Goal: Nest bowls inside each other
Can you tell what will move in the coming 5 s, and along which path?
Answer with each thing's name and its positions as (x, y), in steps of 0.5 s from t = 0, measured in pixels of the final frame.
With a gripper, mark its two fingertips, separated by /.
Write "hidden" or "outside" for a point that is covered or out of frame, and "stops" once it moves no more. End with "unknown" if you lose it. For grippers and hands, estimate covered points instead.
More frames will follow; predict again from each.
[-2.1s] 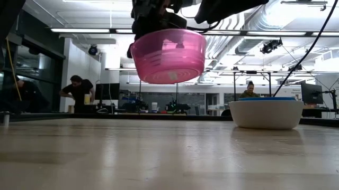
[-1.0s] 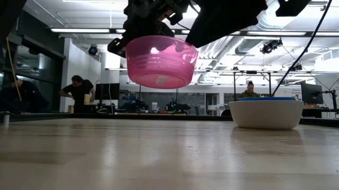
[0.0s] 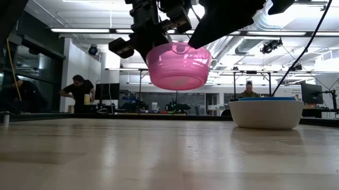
translucent pink bowl: (179, 66) (186, 65) (199, 60) (205, 58) (208, 57) (227, 58) (242, 65) (245, 63) (249, 60) (267, 70) (267, 84)
robot's left gripper: (152, 71)/(152, 71) (155, 70)/(155, 70) (170, 64)/(170, 64) (182, 59)/(185, 55) (190, 52)/(193, 48) (185, 57)/(188, 54) (164, 68)/(165, 66) (149, 78)/(149, 77) (127, 106)/(126, 107) (125, 117)/(124, 118) (124, 118)/(122, 120)
robot's right gripper: (194, 46)/(192, 45) (197, 48)/(194, 47) (198, 56)/(198, 56) (204, 59)/(204, 59) (212, 58)/(212, 58) (240, 57)/(240, 57) (238, 67)/(238, 67) (222, 59)/(222, 59) (230, 61)/(230, 61) (250, 70)/(250, 70) (247, 84)/(247, 84)

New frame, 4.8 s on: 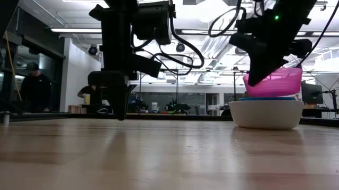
translucent pink bowl: (273, 83) (256, 86) (265, 93) (266, 97) (266, 102) (266, 105) stops
robot's left gripper: (124, 118)/(123, 119) (123, 118)/(122, 120) (123, 118)/(122, 120) (122, 119)/(121, 120) (122, 119)/(120, 120) (121, 119)/(120, 120) (132, 89)/(132, 89) (140, 69)/(140, 68) (148, 62)/(148, 61) (167, 12)/(166, 9) (163, 0)/outside
robot's right gripper: (251, 82)/(251, 82) (237, 86)/(237, 86) (244, 93)/(244, 93) (243, 92)/(243, 92) (242, 94)/(247, 94) (236, 83)/(243, 83) (234, 34)/(239, 38) (234, 11)/(238, 16) outside outside outside

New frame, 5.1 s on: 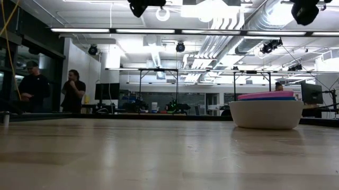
robot's left gripper: (165, 2)/outside outside outside outside outside outside outside outside outside outside outside
robot's right gripper: outside outside outside (319, 1)/(305, 13) (321, 3)/(305, 15) outside/(308, 11) outside/(320, 19) outside/(320, 24) stops

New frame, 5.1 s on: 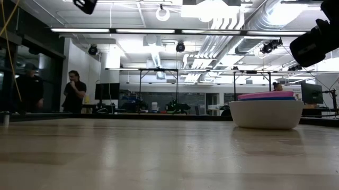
robot's left gripper: outside outside outside outside outside outside (31, 12)/(23, 9) (26, 37)/(18, 35) (31, 20)/(23, 17) (15, 16)/(5, 13) (2, 13)/outside

